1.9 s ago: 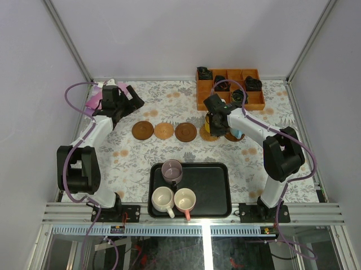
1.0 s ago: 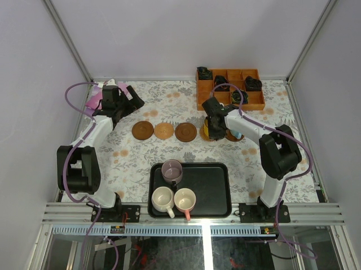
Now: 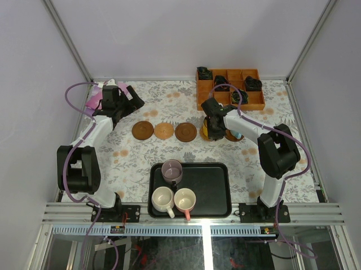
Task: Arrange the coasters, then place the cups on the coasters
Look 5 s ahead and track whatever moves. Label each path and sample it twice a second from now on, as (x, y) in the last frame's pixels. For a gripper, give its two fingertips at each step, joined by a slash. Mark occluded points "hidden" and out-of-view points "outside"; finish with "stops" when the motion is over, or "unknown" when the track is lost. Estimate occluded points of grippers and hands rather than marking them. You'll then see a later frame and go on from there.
robot's left gripper: (127, 111)/(142, 102) (127, 111)/(142, 102) (127, 111)/(142, 102) (127, 113)/(142, 104) (127, 115)/(142, 105) (126, 116)/(141, 107) (129, 129)/(145, 121) (133, 137)/(150, 132) (134, 142)/(151, 137) stops
robot's right gripper: (212, 140)/(215, 139) (211, 140)/(214, 140) (207, 142)/(217, 141) (206, 144)/(215, 143) (205, 145)/(214, 144) (203, 147)/(218, 144) (197, 156)/(216, 149) (181, 167)/(199, 158) (172, 179)/(188, 169) (170, 184)/(185, 174) (180, 183)/(181, 182)

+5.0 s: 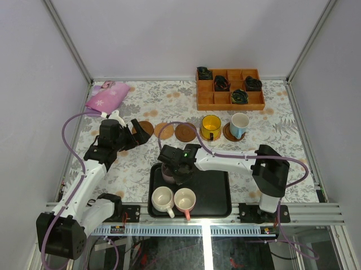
mauve mug: (171, 172) (174, 171) hidden hidden (184, 125) (185, 125) (185, 126) hidden hidden hidden hidden
robot's left gripper: (133, 141)/(150, 136) (133, 141)/(150, 135) (133, 130)/(150, 124) stops
robot's right gripper: (180, 183)/(181, 182) (184, 175)/(186, 173) (187, 135)/(190, 134) (185, 129)/(188, 129) (185, 133)/(188, 132) (185, 136)/(187, 136) (185, 137)/(188, 137) (186, 138)/(188, 138) (181, 142)/(192, 141) (181, 144)/(191, 143) (180, 146)/(189, 145)

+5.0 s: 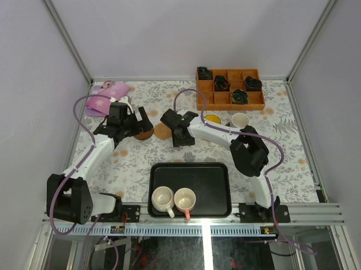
pink mug: (185, 201) (185, 201) (185, 201) (185, 201) (185, 201) (184, 200) (184, 200) hidden hidden hidden (164, 121)
robot's left gripper: (135, 131)/(152, 126) (134, 130)/(151, 125) (135, 132)/(152, 126) (135, 136)/(152, 130) (136, 138)/(153, 133) (136, 139)/(153, 134) (136, 139)/(152, 134) (135, 140)/(152, 134) (132, 137)/(149, 131) (126, 132)/(141, 126) (123, 133)/(134, 128)
robot's right gripper: (180, 146)/(189, 145) (176, 153)/(196, 148) (185, 189)/(203, 178) (183, 220)/(201, 205) (187, 214)/(197, 207) (191, 211)/(194, 209) (194, 205)/(196, 205) (200, 188)/(202, 187) (179, 153)/(181, 152) (166, 126)/(168, 126) (166, 129)/(168, 129)

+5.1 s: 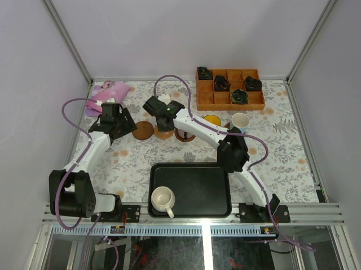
robot's left gripper: (123, 132)/(134, 126) (124, 133)/(135, 127) (124, 133)/(135, 127) (124, 133)/(136, 127) (124, 133)/(136, 127) (125, 133)/(136, 127) (124, 133)/(137, 127) (121, 130)/(138, 122) (140, 143)/(158, 136) (149, 177)/(167, 172) (146, 189)/(157, 185)
robot's right gripper: (166, 129)/(168, 129) (165, 130)/(166, 130) (164, 131)/(166, 131) (164, 133)/(166, 132) (160, 136)/(168, 134) (158, 139)/(166, 137) (158, 139)/(167, 137) (157, 135)/(174, 128) (192, 93)/(212, 91) (208, 96)/(228, 95) (212, 95)/(232, 95)

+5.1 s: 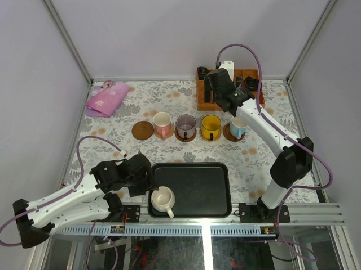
cream mug: (163, 200) (165, 195) (167, 188) (168, 182) (170, 176) (170, 175) (170, 175) (169, 175) (168, 174) (168, 172) (165, 166)
robot's left gripper: (146, 192)/(157, 188) (152, 190)/(158, 188) (154, 181)/(159, 181) (159, 168)/(164, 169) (159, 153)/(175, 156) (160, 167)/(180, 167) (162, 181)/(183, 180) (157, 188)/(173, 186) (158, 187)/(168, 185) (158, 187)/(164, 187) (159, 186)/(161, 186)

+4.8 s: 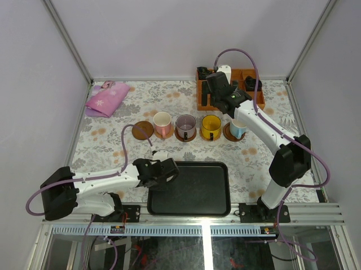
cream mug: (167, 171) (162, 158) (151, 142) (141, 132) (134, 125) (137, 125) stops
robot's left gripper: (159, 187)/(162, 187) (157, 181)/(160, 181) (152, 161)/(155, 160) (131, 142)/(134, 142) (131, 139)/(134, 138) (135, 139)/(138, 139) (136, 139)/(139, 138) (138, 136)/(140, 136) (138, 138)/(141, 138) (137, 139)/(139, 138) (133, 137)/(142, 136)
robot's right gripper: (208, 100)/(228, 99) (207, 102)/(226, 102) (223, 117)/(229, 117) (222, 116)/(225, 115) (220, 111)/(223, 111) stops

